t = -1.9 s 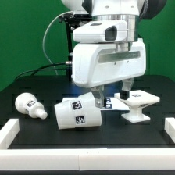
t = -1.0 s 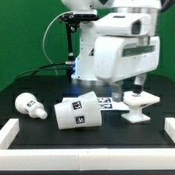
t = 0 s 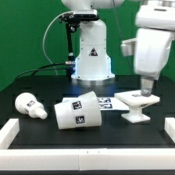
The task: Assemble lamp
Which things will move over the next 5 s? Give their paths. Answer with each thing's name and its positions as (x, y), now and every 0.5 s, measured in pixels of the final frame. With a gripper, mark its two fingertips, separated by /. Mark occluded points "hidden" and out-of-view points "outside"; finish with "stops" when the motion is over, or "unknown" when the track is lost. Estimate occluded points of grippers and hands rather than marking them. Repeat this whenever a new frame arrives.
gripper: (154, 94)/(156, 87) (156, 94)/(158, 87) (150, 95)/(160, 87) (148, 95)/(160, 89) (142, 93)/(166, 92) (135, 95)/(162, 95) (137, 95)/(163, 95) (139, 93)/(164, 95) (134, 99)/(158, 101) (134, 102)/(158, 104) (129, 105)/(154, 107)

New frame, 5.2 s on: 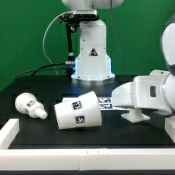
white lamp base: (136, 105) (136, 105) (136, 105) (136, 105) (136, 105) hidden hidden hidden (135, 99) hidden hidden
gripper: (127, 107)/(151, 109) (126, 109)/(151, 111) (123, 108)/(147, 111) (123, 108)/(147, 111) (122, 106)/(146, 109) (124, 105)/(148, 109) (121, 103)/(144, 107) (121, 102)/(144, 107) (128, 103)/(138, 105) (129, 100)/(139, 102) (134, 84)/(145, 85)

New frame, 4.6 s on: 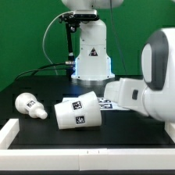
white lamp base: hidden hidden hidden (137, 78) (136, 84) (135, 90) (134, 93) (135, 98) (138, 106) (137, 113) (140, 117)
gripper: (130, 97)/(141, 99) (133, 84)/(145, 85) (132, 84)/(145, 85) (136, 82)/(150, 82) (131, 92)/(145, 91) (132, 95)/(146, 94) (132, 92)/(146, 92) (132, 99)/(146, 98) (134, 107)/(148, 106) (132, 116)/(146, 116) (133, 120)/(148, 119)

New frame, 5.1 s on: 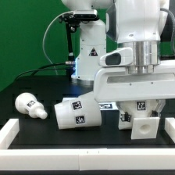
gripper: (129, 120)/(152, 119) (130, 115)/(162, 113) (133, 112)/(166, 110) (121, 104)/(154, 105) (127, 104)/(160, 106) (132, 107)/(164, 110) (128, 113)/(160, 116) (126, 116)/(157, 119) (126, 115)/(157, 118) (124, 114)/(155, 118) (122, 114)/(153, 119)

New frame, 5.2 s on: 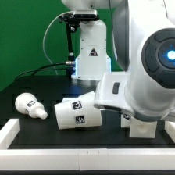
white lamp base: (141, 117) (140, 117) (140, 114) (141, 108) (144, 104) (147, 100) (155, 113) (155, 124) (157, 130) (159, 137) (158, 138)
gripper: (124, 112)/(155, 118) (122, 119)/(153, 125) (125, 120)/(150, 124) (129, 121)/(146, 123) (134, 95)/(152, 96) (136, 102)/(155, 101) (143, 109)/(164, 107) (145, 119)/(165, 118) (147, 131)/(167, 130) (149, 135)/(169, 134) (141, 136)/outside

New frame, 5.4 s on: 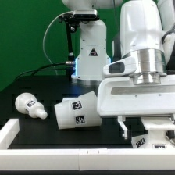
white lamp base: (158, 139) (162, 135) (157, 139) stops
gripper: (133, 139)/(169, 138) (138, 133)/outside (135, 140)/(171, 138) (141, 137)/outside (141, 128)/outside (125, 104)/(164, 102) (112, 97)/(152, 95) (89, 94)/(126, 93) (70, 94)/(103, 96) (54, 90)/(85, 85) (52, 90)/(83, 85)

